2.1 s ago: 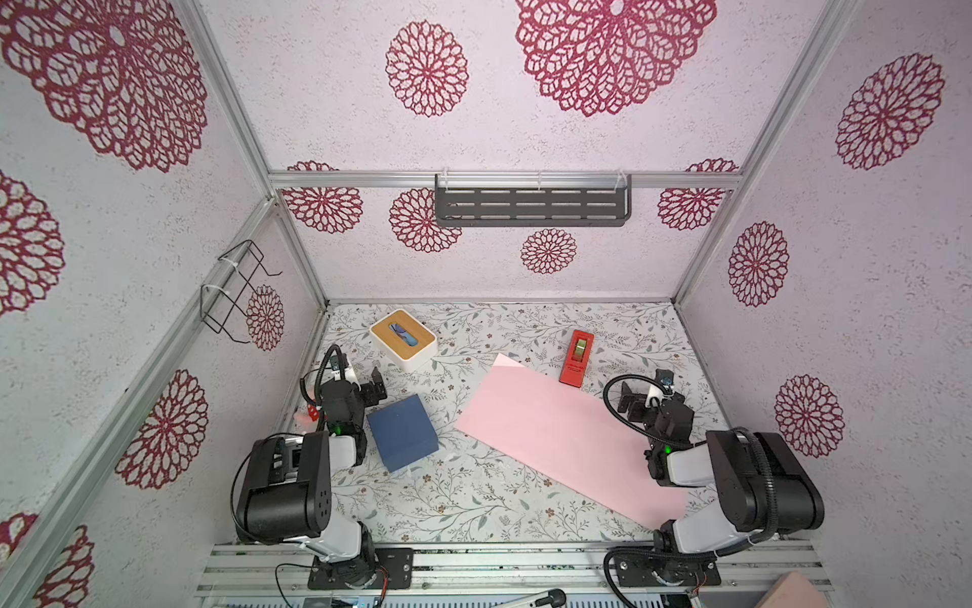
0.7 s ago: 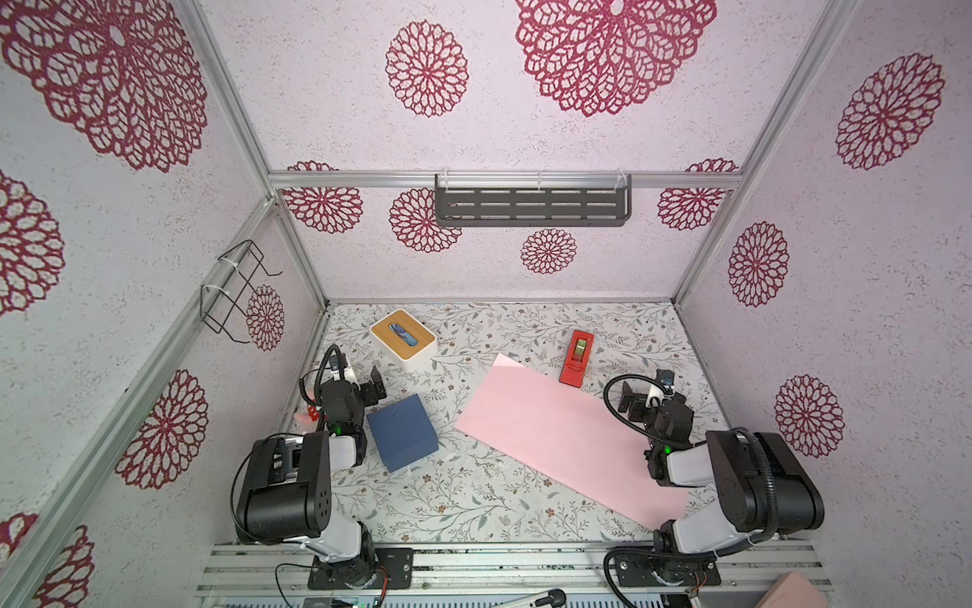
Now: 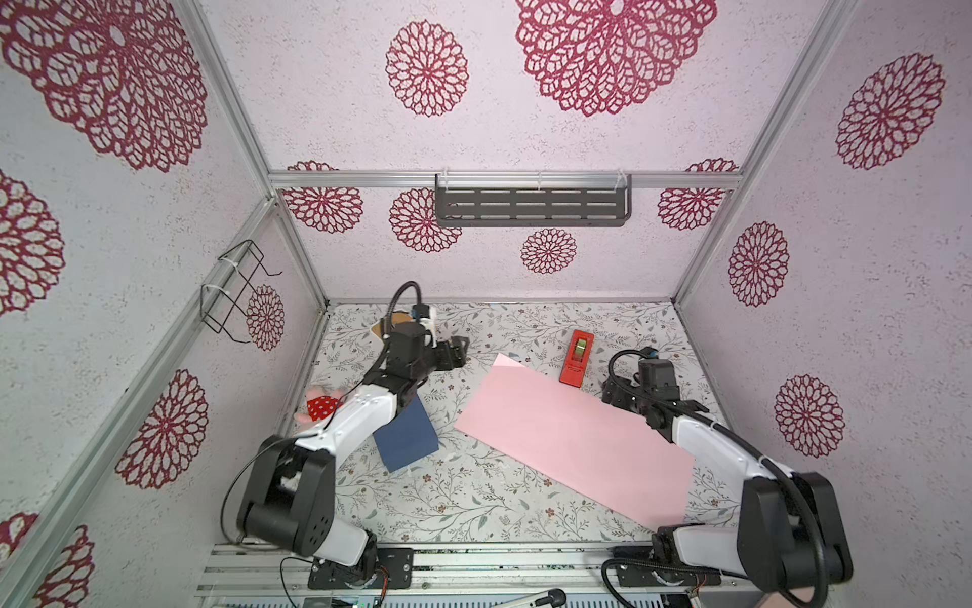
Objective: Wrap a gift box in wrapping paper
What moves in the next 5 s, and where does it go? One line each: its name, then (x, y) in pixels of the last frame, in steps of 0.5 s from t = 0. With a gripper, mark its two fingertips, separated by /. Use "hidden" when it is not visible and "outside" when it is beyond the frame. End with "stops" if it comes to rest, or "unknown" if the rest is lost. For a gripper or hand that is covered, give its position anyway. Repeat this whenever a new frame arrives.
pink and purple wrapping paper: (574, 441) (574, 441) (574, 441) (574, 441) (574, 441) (575, 443) (571, 443) (561, 438) stops
robot's left gripper: (433, 342)/(463, 339) (478, 353)/(499, 354) (489, 354)/(509, 357) (502, 357)/(515, 359) (502, 357)/(512, 359) (502, 358)/(502, 358) (473, 382)/(474, 382) (456, 388)/(456, 387) (445, 373)/(461, 369) (353, 410)/(381, 388) (373, 454)/(395, 425)
robot's right gripper: (604, 384)/(634, 394) (569, 417)/(592, 423) (568, 425)/(590, 432) (565, 423)/(587, 430) (563, 421)/(584, 428) (564, 420)/(587, 427) (577, 405)/(600, 413) (567, 408)/(589, 414) (554, 408)/(575, 412) (466, 409)/(491, 404) (408, 418)/(430, 417)

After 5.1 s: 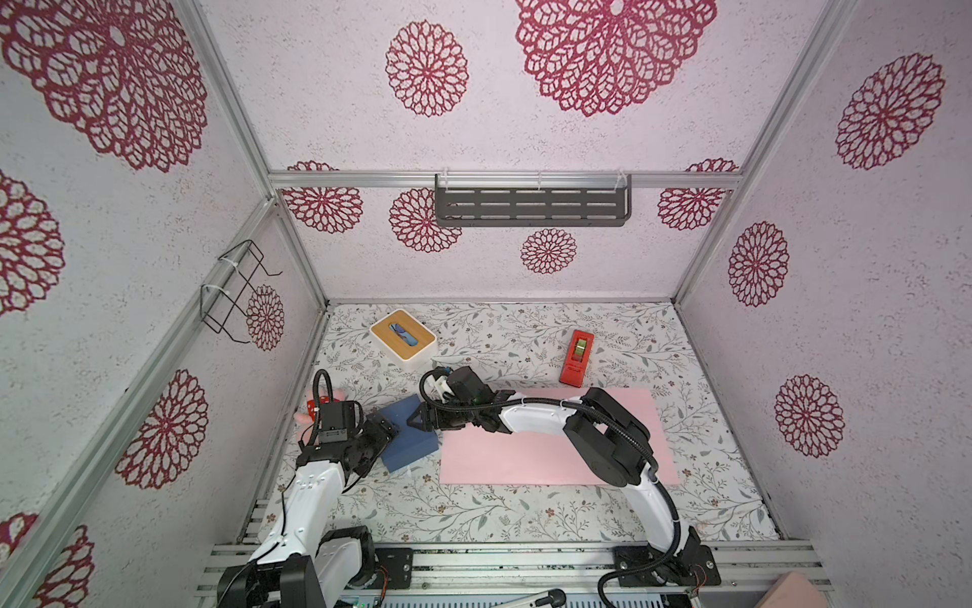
pink and purple wrapping paper: (554, 436) (554, 436) (554, 436) (554, 436) (554, 436) (555, 436) (556, 436) (556, 436) (556, 436) (551, 436) (530, 435)
blue gift box: (403, 432) (418, 426) (434, 421) (486, 423) (522, 425) (547, 426) (554, 427) (554, 427) (554, 427) (550, 427) (528, 426)
robot's left gripper: (376, 455)/(397, 427) (387, 443)/(402, 421) (407, 434)/(426, 416) (460, 418)/(483, 407) (507, 414)/(530, 406) (523, 426)/(545, 419) (492, 408)/(516, 399) (439, 396)/(463, 391) (448, 394)/(462, 393) (453, 394)/(454, 394) (429, 388)/(429, 388)
robot's right gripper: (409, 420)/(429, 420) (411, 410)/(428, 412) (431, 404)/(448, 407) (490, 422)/(507, 426) (535, 421)/(554, 428) (552, 420)/(573, 427) (574, 408)/(604, 419) (590, 410)/(617, 424) stops

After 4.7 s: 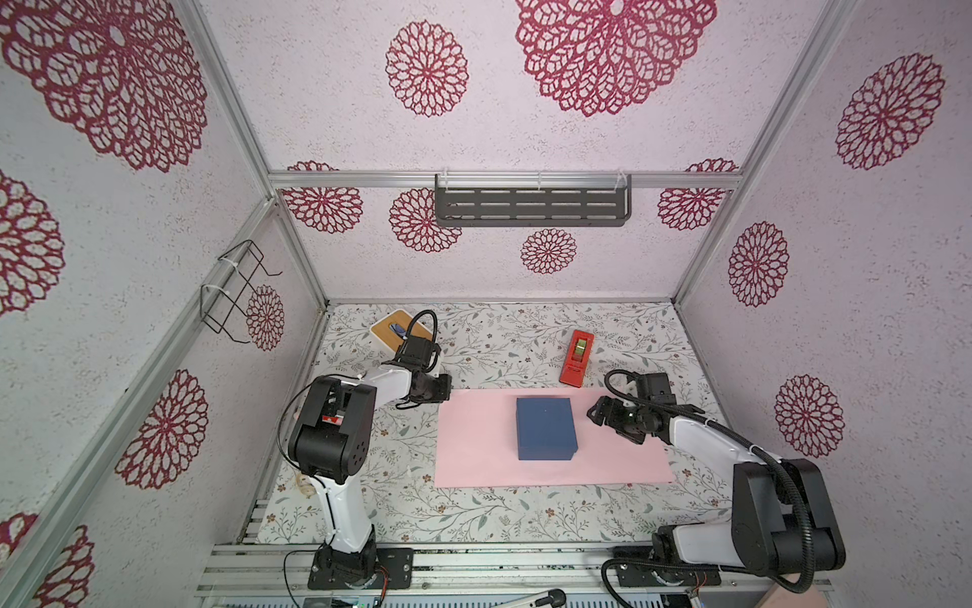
pink and purple wrapping paper: (548, 436) (518, 435) (503, 436) stops
blue gift box: (547, 427) (515, 426) (500, 427) stops
robot's left gripper: (447, 394)/(447, 394) (418, 389)/(418, 389) (403, 391)/(404, 391) (394, 384)/(412, 385) (423, 399)/(450, 394) (437, 432)/(460, 425) (442, 433)/(453, 428) stops
robot's right gripper: (589, 413)/(615, 427) (594, 417)/(622, 430) (594, 422)/(623, 434) (590, 431)/(621, 441) (553, 435)/(580, 433) (520, 460)/(545, 440) (509, 462)/(538, 440) (506, 457)/(537, 438) stops

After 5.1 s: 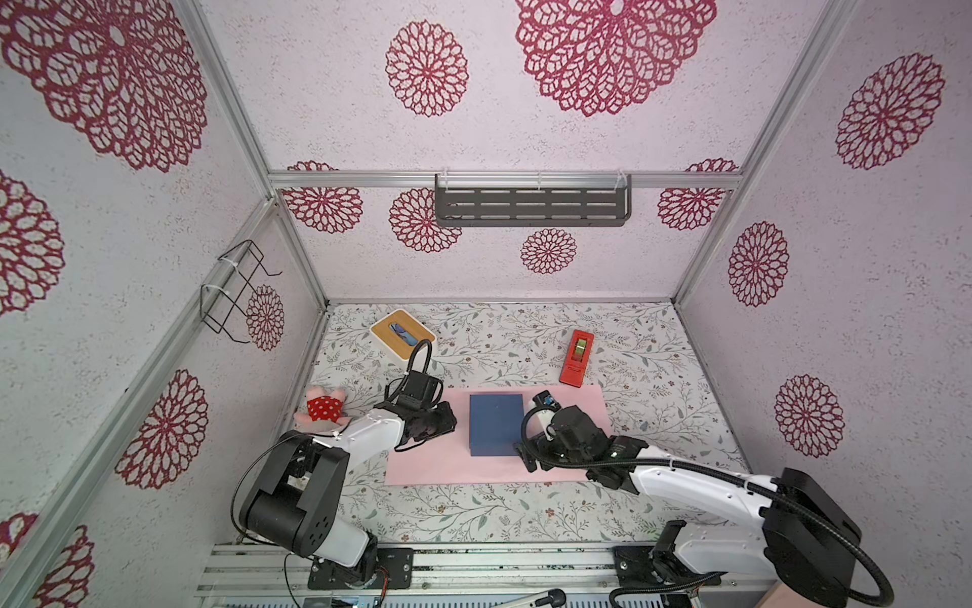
robot's left gripper: (445, 425)/(456, 421) (460, 422)/(464, 421) (471, 427)/(474, 426) (471, 428)/(474, 428) (471, 432)/(473, 431) (473, 437)/(474, 437) (466, 437)/(470, 435) (453, 410)/(472, 405) stops
robot's right gripper: (515, 447)/(547, 430) (545, 427)/(571, 430) (548, 434)/(573, 439) (548, 434)/(572, 439) (547, 433)/(572, 438) (547, 433)/(571, 438) (548, 433)/(573, 438) (591, 448)/(625, 460) (594, 465)/(626, 478) (579, 449)/(604, 462) (593, 459)/(626, 476)

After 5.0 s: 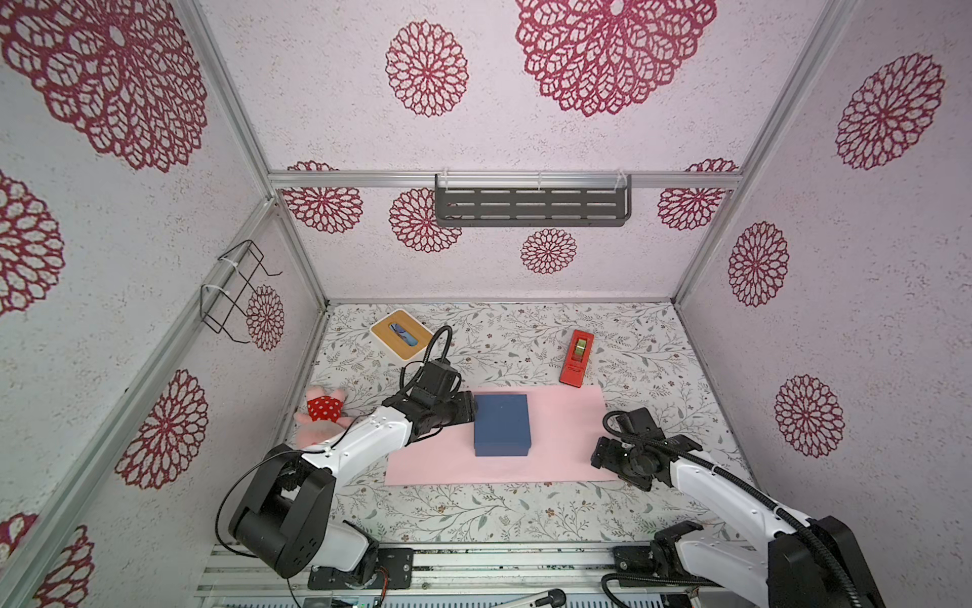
robot's right gripper: (593, 459)/(626, 476) (585, 454)/(611, 470) (593, 461)/(625, 481) (586, 451)/(613, 469) (578, 438)/(602, 455) (572, 425)/(593, 437) (566, 419)/(586, 423) (570, 415)/(587, 420) (582, 430)/(596, 439) (596, 435)/(605, 443) (608, 452)/(609, 453)

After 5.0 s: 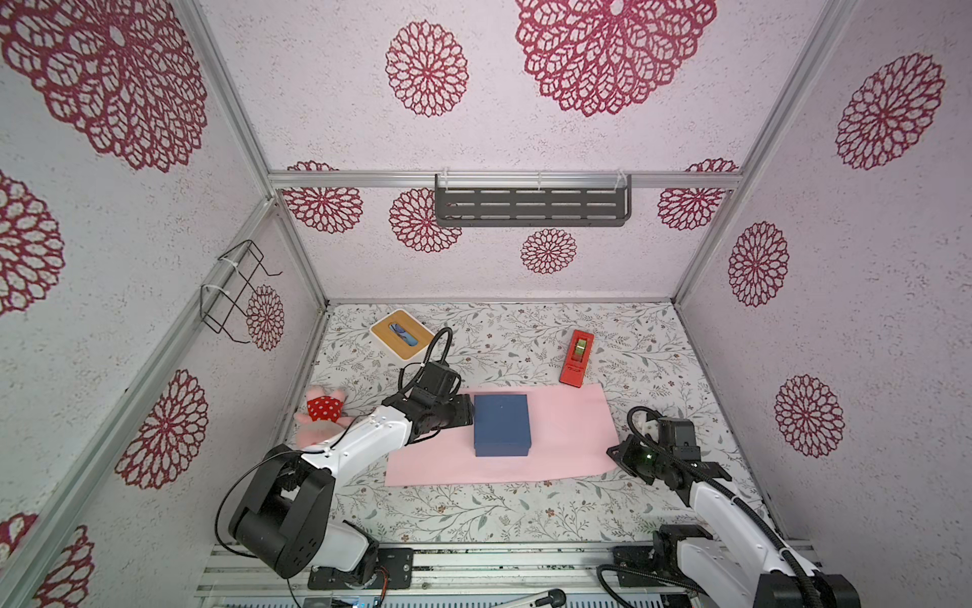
pink and purple wrapping paper: (501, 435) (503, 436) (497, 436) (481, 433) (477, 433) (475, 433) (475, 433) (474, 431) (472, 431) stops
robot's left gripper: (451, 414)/(473, 410) (452, 412)/(474, 408) (465, 400)/(486, 394) (505, 394)/(524, 386) (530, 395)/(547, 388) (535, 394)/(542, 392) (536, 401)/(537, 400) (533, 397)/(533, 397) (512, 403)/(513, 402) (498, 401)/(499, 400) (492, 402)/(493, 402)
robot's right gripper: (608, 452)/(609, 453) (607, 457)/(609, 458) (591, 438)/(592, 438) (551, 433)/(552, 434) (535, 430)/(536, 430) (529, 432)/(530, 432) (528, 434)/(529, 434) (534, 423)/(552, 423) (537, 413)/(564, 417) (532, 413)/(560, 420) (524, 411)/(551, 417)

